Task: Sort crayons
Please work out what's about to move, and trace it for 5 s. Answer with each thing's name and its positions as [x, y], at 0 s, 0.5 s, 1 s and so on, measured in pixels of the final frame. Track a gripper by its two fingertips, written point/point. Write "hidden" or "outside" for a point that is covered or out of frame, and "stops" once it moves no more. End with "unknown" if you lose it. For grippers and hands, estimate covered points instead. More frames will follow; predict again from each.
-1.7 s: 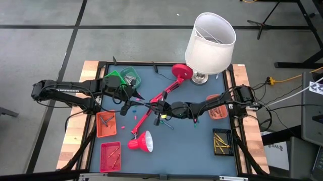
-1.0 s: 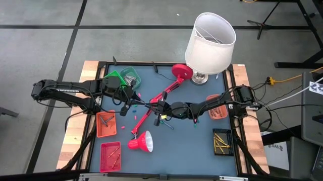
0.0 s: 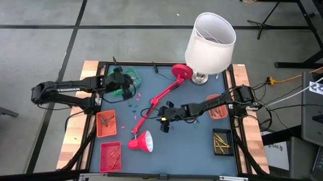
blue crayon: [169, 125] [169, 125] hidden hidden hidden hidden hidden hidden hidden [153, 108] [153, 108]
robot's left gripper: [134, 81]/[134, 81] [130, 76]/[130, 76] [131, 77]/[132, 79] [131, 76]/[132, 79] [131, 76]/[132, 80] [131, 77]/[133, 80] [135, 81]/[136, 84] [149, 88]/[149, 91] [151, 98]/[150, 102] [152, 106]/[150, 109] [156, 108]/[154, 112]
robot's right gripper: [156, 119]/[157, 115] [157, 122]/[158, 118] [161, 124]/[163, 120] [166, 127]/[168, 122] [169, 128]/[171, 123] [169, 127]/[170, 125] [170, 126]/[170, 125] [163, 119]/[163, 118] [150, 114]/[151, 113] [150, 108]/[150, 107] [155, 108]/[155, 107]

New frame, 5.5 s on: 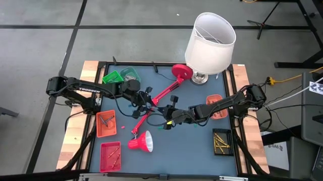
blue crayon: [154, 108] [155, 107] [155, 107] [154, 107] [134, 106] [109, 119] [109, 122] [110, 126] [113, 127] stops
robot's left gripper: [157, 108]/[155, 112] [157, 107]/[156, 108] [157, 107]/[156, 108] [156, 107]/[156, 108] [135, 105]/[135, 106] [107, 113]/[107, 113] [104, 111]/[105, 113] [112, 108]/[113, 110] [136, 92]/[136, 93] [125, 84]/[125, 84] [130, 92]/[130, 92]
robot's right gripper: [158, 109]/[159, 108] [158, 109]/[159, 108] [159, 109]/[159, 108] [159, 111]/[160, 106] [175, 108]/[176, 103] [190, 103]/[190, 98] [197, 100]/[198, 96] [204, 97]/[204, 93] [210, 88]/[212, 84] [216, 93]/[216, 89] [213, 92]/[213, 92]

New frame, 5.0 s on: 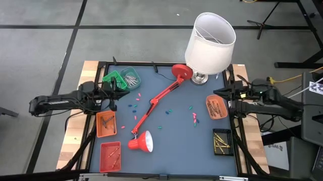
robot's left gripper: [130, 92]/[130, 92] [132, 94]/[132, 94] [132, 94]/[132, 94] [132, 94]/[132, 94] [132, 94]/[132, 94] [130, 96]/[130, 96] [124, 93]/[124, 93] [122, 95]/[122, 95] [126, 98]/[126, 98] [128, 101]/[128, 101] [128, 100]/[128, 100]
robot's right gripper: [213, 92]/[213, 92] [210, 94]/[210, 94] [207, 97]/[207, 97] [203, 98]/[203, 98] [203, 97]/[203, 97] [203, 97]/[203, 97] [203, 97]/[203, 97] [203, 91]/[203, 91] stops

